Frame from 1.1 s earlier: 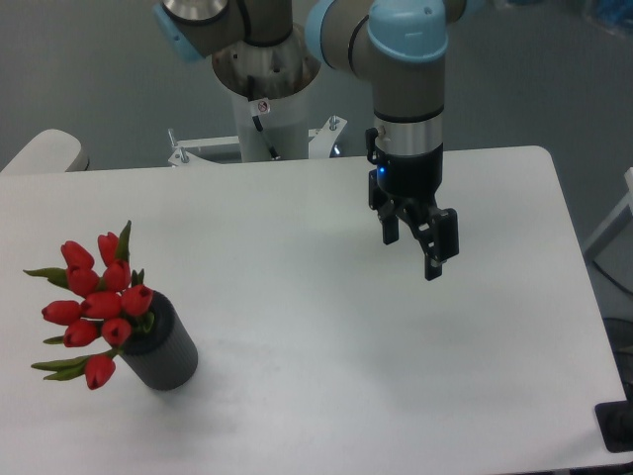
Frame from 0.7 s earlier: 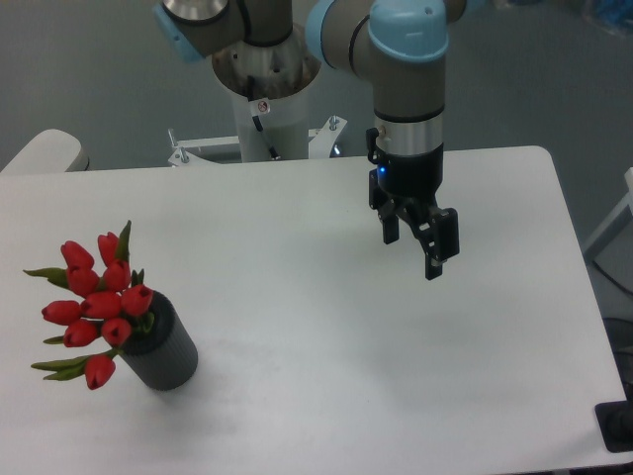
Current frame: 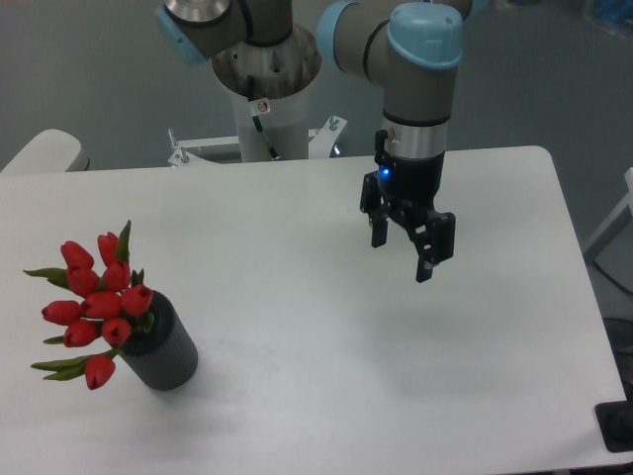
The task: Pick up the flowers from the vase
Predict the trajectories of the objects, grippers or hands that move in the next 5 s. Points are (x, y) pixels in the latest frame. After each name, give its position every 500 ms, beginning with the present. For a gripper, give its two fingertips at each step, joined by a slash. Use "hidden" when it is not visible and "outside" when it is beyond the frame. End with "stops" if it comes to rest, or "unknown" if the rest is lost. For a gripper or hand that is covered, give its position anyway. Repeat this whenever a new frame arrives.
dark gray cylindrical vase: (156, 339) (156, 339) (156, 339) (156, 339) (156, 339) (156, 339) (156, 339) (156, 339) (152, 338) (135, 329) (135, 326)
gripper: (421, 278)/(380, 246) (405, 280)/(353, 253) (332, 291)/(278, 265) (241, 291)/(189, 256) (200, 306)/(153, 266) (182, 314)/(136, 273) (166, 324)/(121, 281) (145, 332)/(104, 285) (129, 326)/(110, 304) (126, 324)/(111, 306) (125, 322)/(108, 303)

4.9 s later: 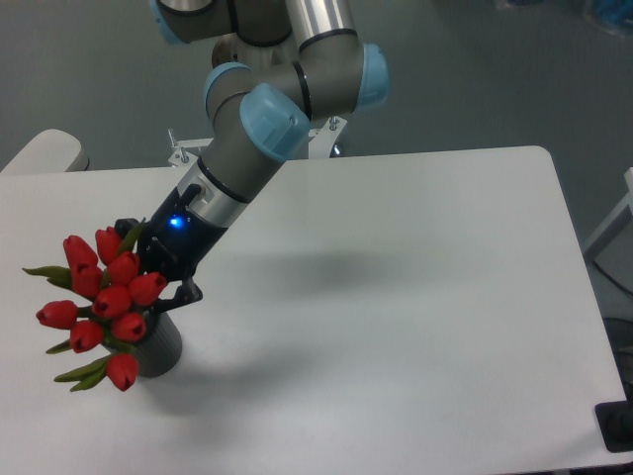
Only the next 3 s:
red tulip bouquet: (103, 304) (95, 271) (86, 228) (126, 204) (244, 243) (365, 308) (381, 322)
gripper: (125, 323)/(109, 305) (117, 298)/(99, 279) (101, 262)/(82, 243) (109, 234)/(87, 214) (257, 288)/(230, 271) (359, 347)/(333, 332) (373, 353)/(347, 340)

